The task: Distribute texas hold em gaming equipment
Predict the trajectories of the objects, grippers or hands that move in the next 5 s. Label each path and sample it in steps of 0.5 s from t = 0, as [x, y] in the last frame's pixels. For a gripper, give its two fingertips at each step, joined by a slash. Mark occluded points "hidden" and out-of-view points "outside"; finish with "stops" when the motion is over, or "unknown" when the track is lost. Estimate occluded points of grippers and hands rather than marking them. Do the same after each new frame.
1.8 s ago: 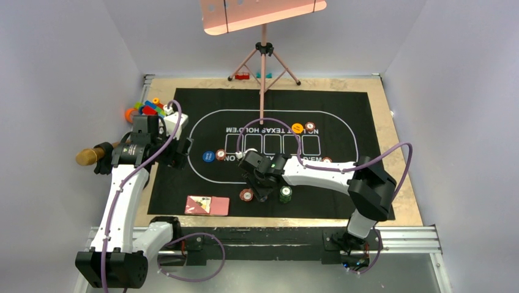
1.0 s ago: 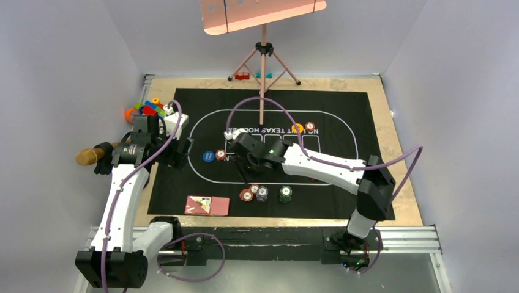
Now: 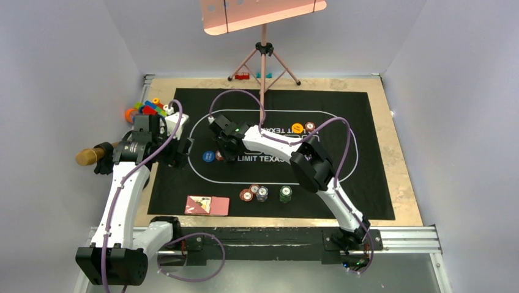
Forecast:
blue and white poker chip stack: [262, 193] [262, 193] [262, 193] [262, 193] [262, 193] [262, 193] [262, 193] hidden hidden [323, 121] [322, 123]
right gripper: [225, 162]/[235, 156] [223, 166]/[233, 161] [221, 167]/[234, 160] [239, 178]/[255, 169] [252, 192]/[269, 184] [256, 197]/[269, 188] [257, 198]/[268, 191] [258, 191]/[268, 184] [297, 137]/[307, 137] [316, 121]/[327, 122] [317, 121]/[328, 123]

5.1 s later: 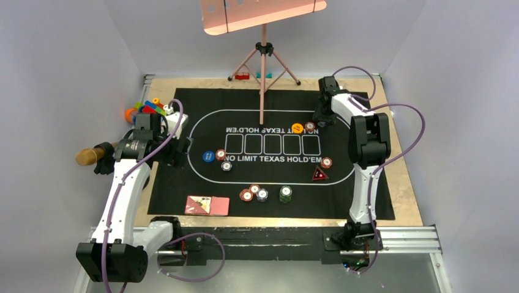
blue and white poker chip stack: [262, 195] [262, 195] [262, 195] [262, 195] hidden hidden hidden hidden hidden [339, 168] [338, 171]
right gripper: [316, 121]/[328, 124] [313, 117]/[330, 122] [286, 115]/[304, 116] [256, 177]/[273, 171] [253, 202]/[270, 192] [255, 204]/[270, 194] [258, 199]/[267, 191] [279, 181]/[289, 178] [332, 156]/[342, 161] [334, 165]/[344, 170] [333, 168]/[344, 174]

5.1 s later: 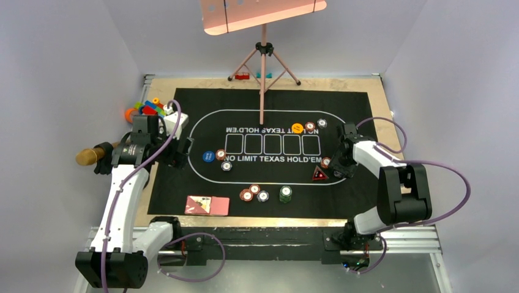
green poker chip stack: [285, 193] [285, 193] [285, 193] [285, 193] [285, 193] [285, 193] hidden hidden hidden [234, 154] [234, 154]
right gripper: [332, 169]/[345, 176] [327, 165]/[345, 176] [289, 178]/[307, 179] [274, 200]/[293, 195] [276, 199]/[292, 193] [279, 198]/[291, 193] [269, 188]/[281, 183] [246, 166]/[257, 162] [229, 153]/[240, 149] [229, 155]/[240, 151] [231, 151]/[244, 146]

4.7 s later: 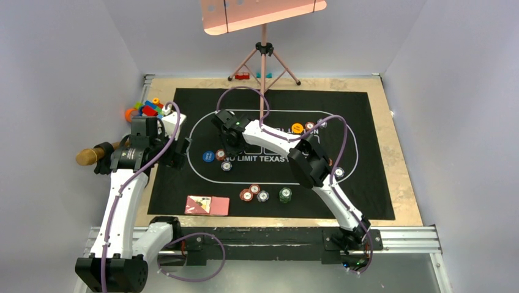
green poker chip stack: [285, 195] [285, 195] [285, 195] [285, 195] [285, 195] [285, 195] [300, 174] [315, 153] [330, 137] [331, 133] [333, 132]
right gripper: [229, 155]/[241, 151] [232, 146]/[248, 141] [248, 160]/[266, 155] [272, 195]/[292, 190] [277, 199]/[292, 194] [279, 198]/[291, 194] [294, 175]/[305, 174] [309, 151]/[320, 152] [325, 134]/[335, 137] [326, 130]/[337, 134] [327, 129]/[339, 133]

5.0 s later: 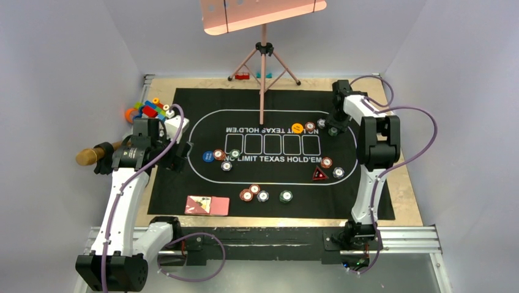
green poker chip stack: [285, 197] [285, 197] [285, 197] [285, 197] [285, 197] [285, 197] [303, 190] [320, 188] stops
left gripper: [175, 170]/[188, 154] [175, 171]/[188, 154] [175, 171]/[188, 155] [175, 172]/[188, 156] [174, 172]/[187, 156] [174, 172]/[187, 156] [174, 172]/[187, 156] [175, 173]/[189, 157] [177, 174]/[190, 157] [178, 175]/[192, 160] [180, 190]/[196, 177]
right gripper: [328, 129]/[339, 133] [326, 116]/[343, 124] [297, 141]/[315, 144] [277, 181]/[296, 179] [276, 197]/[293, 194] [279, 198]/[291, 195] [298, 190]/[309, 190] [314, 186]/[326, 189] [315, 188]/[327, 191] [311, 186]/[331, 193] [291, 170]/[309, 173]

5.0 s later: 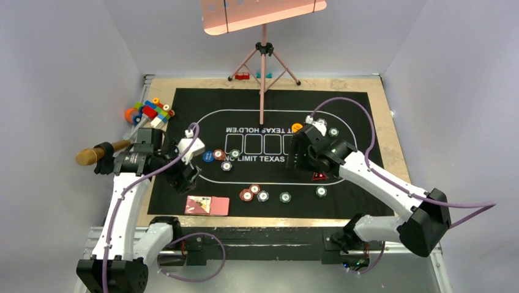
red playing card box: [207, 206] [207, 206] [207, 206] [207, 206] [208, 210] [216, 204] stops
left gripper: [180, 191]/[196, 178] [187, 209]/[198, 193] [194, 212]/[198, 194] [197, 213]/[199, 195] [196, 216]/[199, 200] [200, 206]/[206, 192] [200, 209]/[205, 194] stops
right gripper: [289, 168]/[307, 171] [278, 165]/[295, 166] [274, 162]/[292, 163] [277, 157]/[294, 159] [283, 154]/[299, 156] [281, 155]/[297, 156] [281, 155]/[297, 156] [278, 158]/[294, 159] [272, 170]/[286, 169] [259, 189]/[273, 186] [255, 206]/[267, 200]

